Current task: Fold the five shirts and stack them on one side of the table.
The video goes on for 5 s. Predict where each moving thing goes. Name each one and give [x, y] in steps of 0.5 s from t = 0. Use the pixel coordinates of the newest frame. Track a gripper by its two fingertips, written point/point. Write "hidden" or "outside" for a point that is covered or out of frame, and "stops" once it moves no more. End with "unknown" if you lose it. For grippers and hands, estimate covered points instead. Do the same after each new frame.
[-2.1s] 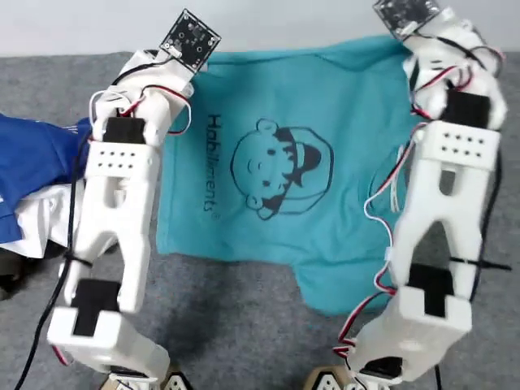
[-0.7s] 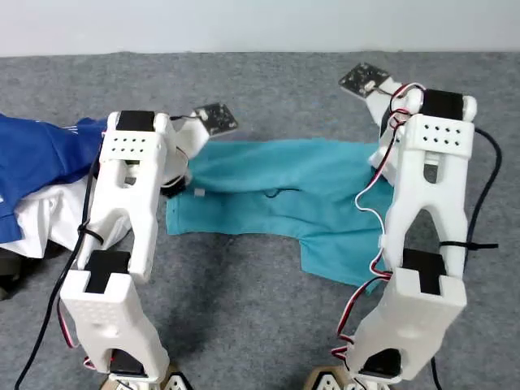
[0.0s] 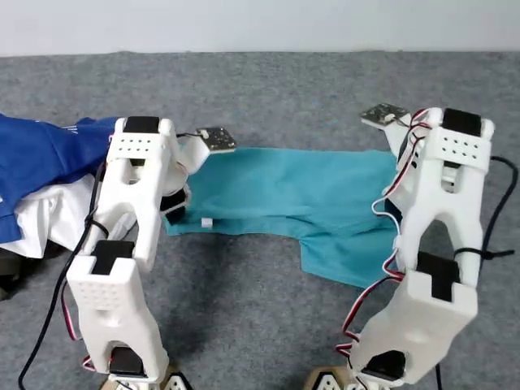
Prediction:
left gripper: [173, 219]/[176, 221] [161, 208]/[175, 219] [166, 181]/[183, 188] [168, 181]/[185, 188] [169, 181]/[186, 189] [175, 182]/[193, 191] [202, 184]/[219, 193] [229, 185]/[245, 195] [288, 215]/[298, 228] [348, 245]/[351, 261] [350, 241]/[354, 257]
right gripper: [399, 219]/[403, 216] [407, 214]/[422, 205] [398, 210]/[418, 202] [383, 183]/[405, 179] [379, 173]/[403, 170] [383, 170]/[406, 167] [400, 174]/[423, 173] [417, 179]/[439, 179] outside outside outside

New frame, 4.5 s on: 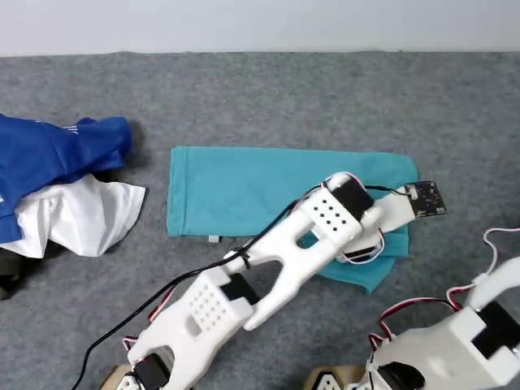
teal T-shirt: [296, 204] [296, 204] [297, 204] [297, 204] [297, 204] [297, 204] [297, 204] [297, 204] [295, 201] [294, 197] [292, 192]
left gripper: [348, 245]/[351, 261] [350, 241]/[354, 257] [352, 236]/[357, 253] [348, 244]/[351, 260] [344, 252]/[345, 266] [342, 255]/[343, 269] [342, 258]/[345, 274] [345, 262]/[354, 282] [351, 258]/[357, 271] [357, 251]/[359, 254] [342, 209]/[344, 212]

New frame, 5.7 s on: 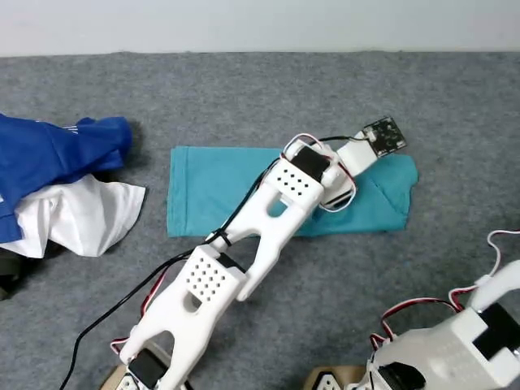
teal T-shirt: [292, 192] [292, 193] [292, 193] [293, 195] [295, 200] [297, 204] stops
left gripper: [327, 192]/[330, 195] [332, 195]/[336, 199] [323, 190]/[331, 203] [329, 198]/[337, 215] [328, 202]/[337, 219] [316, 193]/[325, 208] [314, 190]/[323, 205] [319, 192]/[327, 208] [316, 193]/[324, 207] [306, 185]/[316, 197] [295, 180]/[306, 192]

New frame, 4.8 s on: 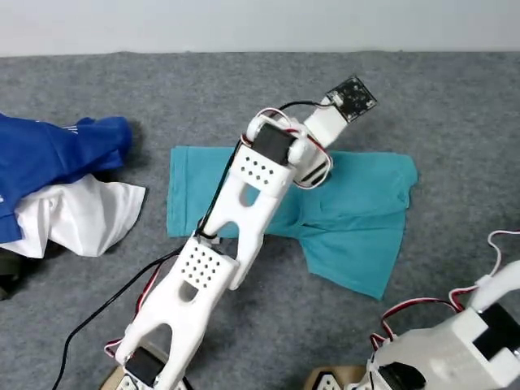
teal T-shirt: [297, 206] [297, 206] [297, 206] [297, 206] [297, 206] [294, 200] [291, 191] stops
left gripper: [300, 173]/[311, 185] [288, 189]/[298, 202] [318, 186]/[329, 200] [348, 258]/[355, 277] [351, 283]/[353, 293] [345, 248]/[347, 253] [338, 202]/[340, 206] [317, 191]/[320, 194] [314, 184]/[321, 193] [313, 192]/[322, 205] [308, 192]/[317, 205]

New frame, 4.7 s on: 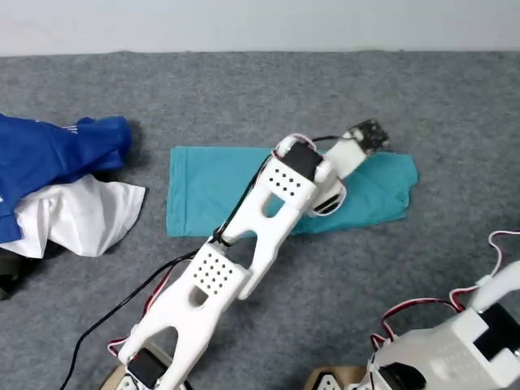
teal T-shirt: [290, 191] [290, 191] [290, 191] [290, 191] [290, 191] [289, 190] [284, 188] [296, 185] [321, 181] [338, 184] [340, 187]
left gripper: [310, 198]/[318, 211] [307, 187]/[317, 200] [275, 185]/[289, 196] [225, 190]/[244, 197] [174, 194]/[199, 197] [178, 193]/[188, 195] [177, 179]/[181, 180] [216, 155]/[220, 156] [292, 170]/[296, 173] [343, 194]/[346, 196] [352, 195]/[362, 203]

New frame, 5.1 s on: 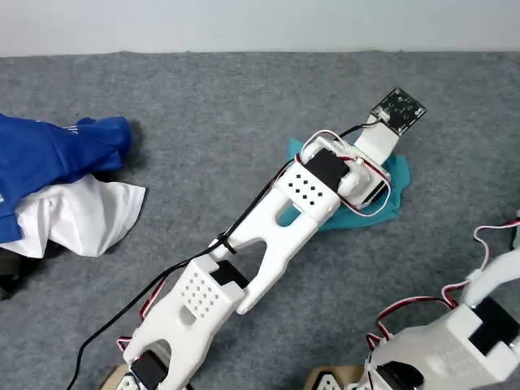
teal T-shirt: [340, 188] [340, 189] [340, 192] [340, 196] [340, 198] stops
left gripper: [352, 194]/[363, 204] [305, 160]/[320, 171] [306, 166]/[320, 176] [306, 172]/[320, 182] [310, 179]/[323, 191] [329, 195]/[340, 210] [336, 203]/[346, 220] [296, 179]/[309, 193] [255, 156]/[272, 166] [212, 136]/[233, 144] [171, 135]/[193, 141]
right gripper: outside outside outside outside outside outside outside outside outside [390, 193]/[413, 193] [379, 178]/[403, 178]

